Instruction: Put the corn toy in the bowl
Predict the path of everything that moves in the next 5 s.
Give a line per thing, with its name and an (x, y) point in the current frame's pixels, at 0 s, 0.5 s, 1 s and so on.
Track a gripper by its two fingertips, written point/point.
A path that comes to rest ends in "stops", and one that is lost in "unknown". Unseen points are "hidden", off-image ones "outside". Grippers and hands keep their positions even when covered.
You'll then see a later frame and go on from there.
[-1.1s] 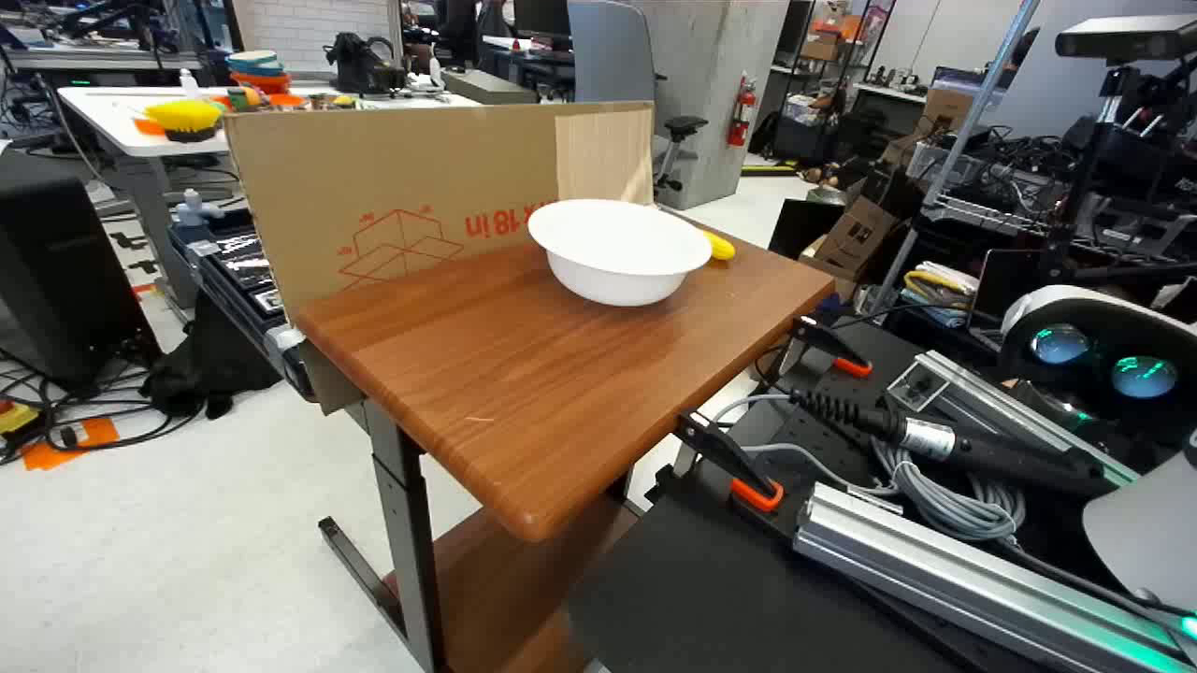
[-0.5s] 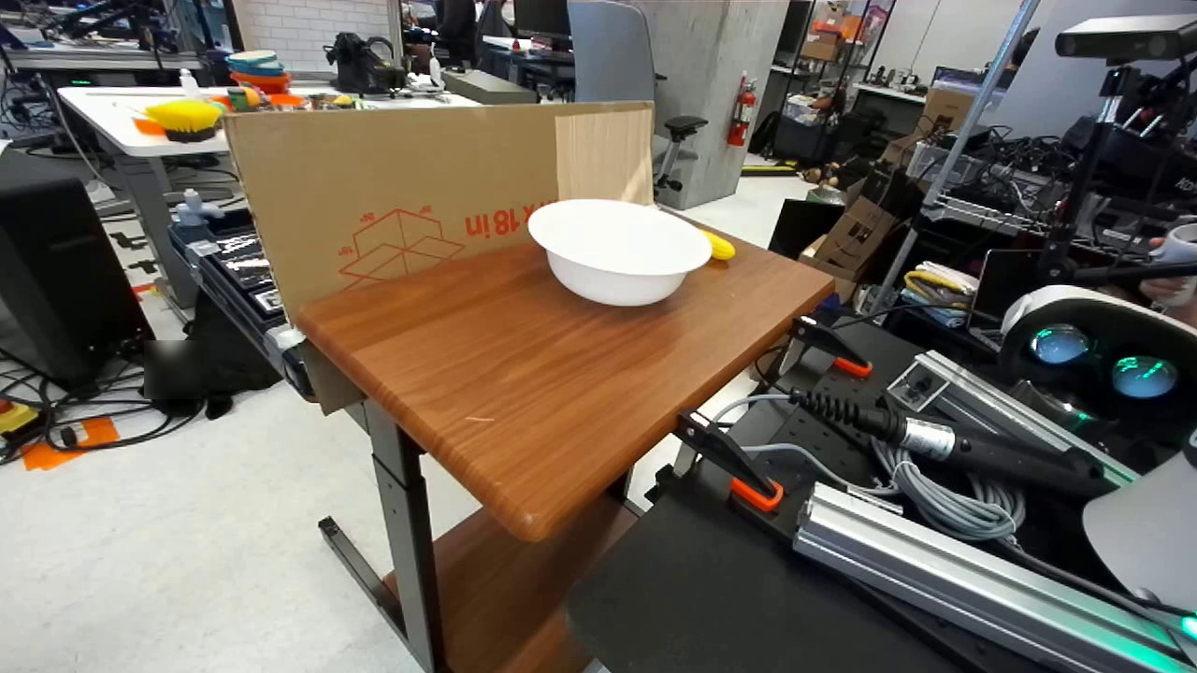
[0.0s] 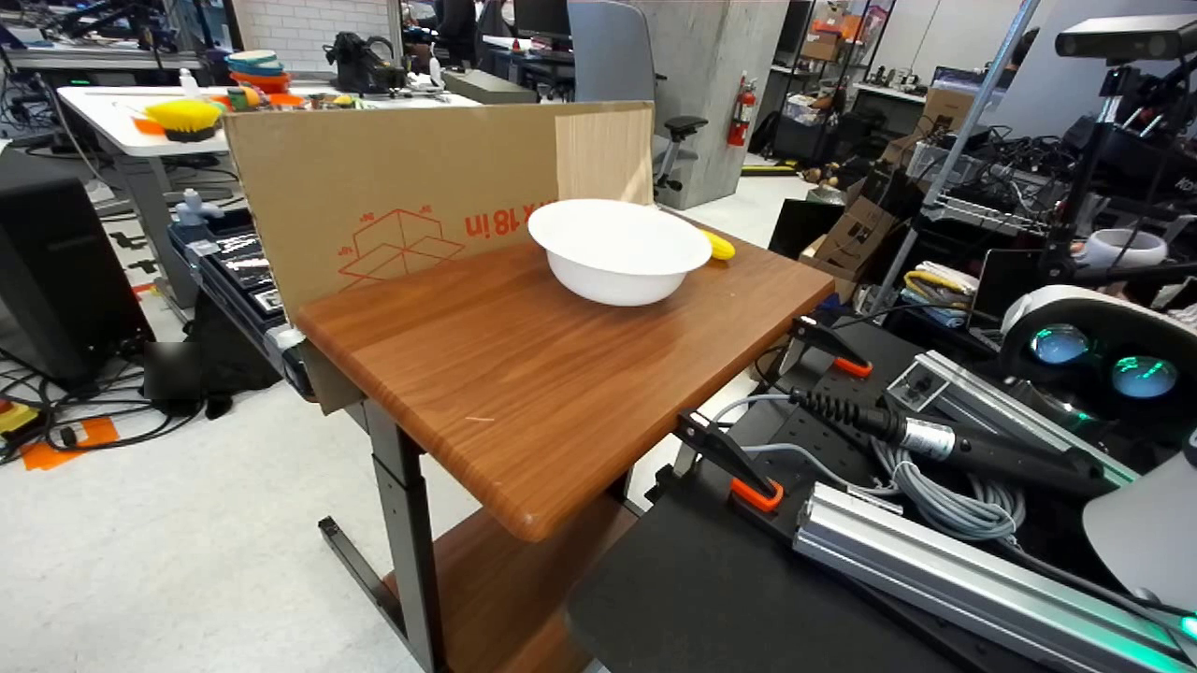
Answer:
yellow corn toy: (709, 243) (709, 243) (709, 243) (709, 243) (709, 243) (709, 243) (709, 243) (709, 243) (709, 243) (704, 196) (697, 142)
gripper: outside outside (784, 49)/(742, 48) (750, 122)/(706, 128) (726, 182)/(680, 192) (714, 197)/(669, 210) (730, 212)/(686, 227) (734, 224)/(690, 242) (718, 239)/(687, 253) (713, 233)/(698, 240) (701, 144)/(685, 148)

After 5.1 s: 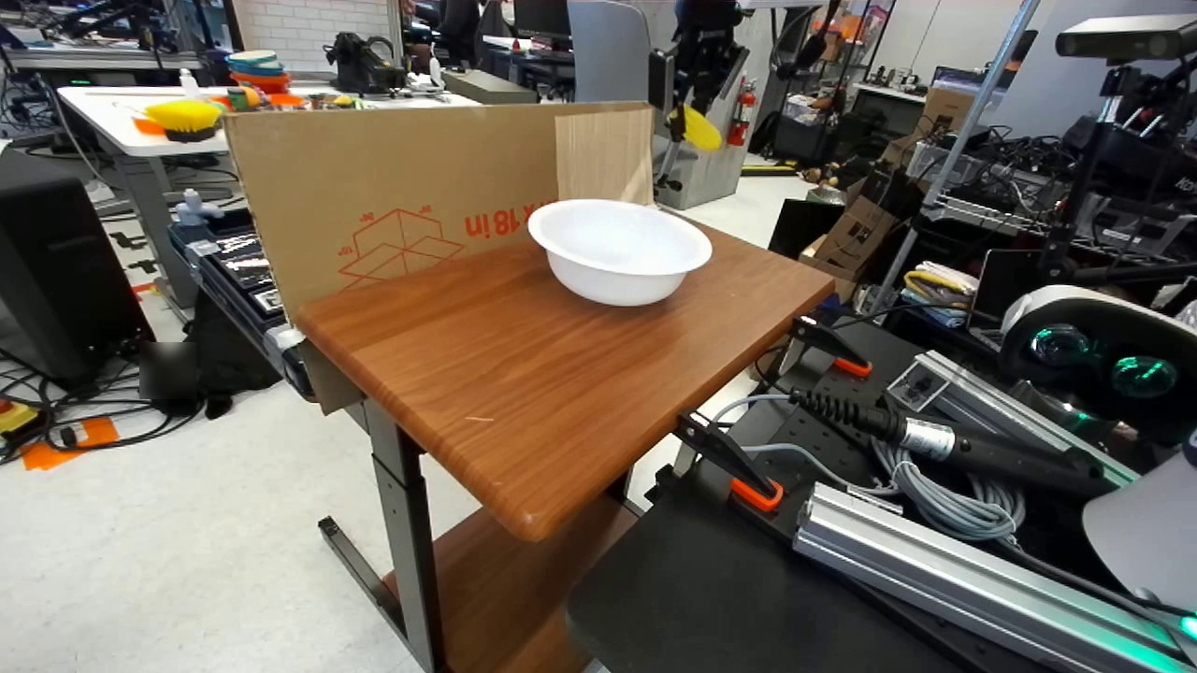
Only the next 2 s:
yellow corn toy: (696, 127) (681, 170) (661, 215) (631, 251) (604, 265)
gripper: (692, 131)/(676, 136) (660, 175)/(646, 183) (659, 207)/(647, 218) (648, 209)/(623, 231) (679, 161)/(641, 189)

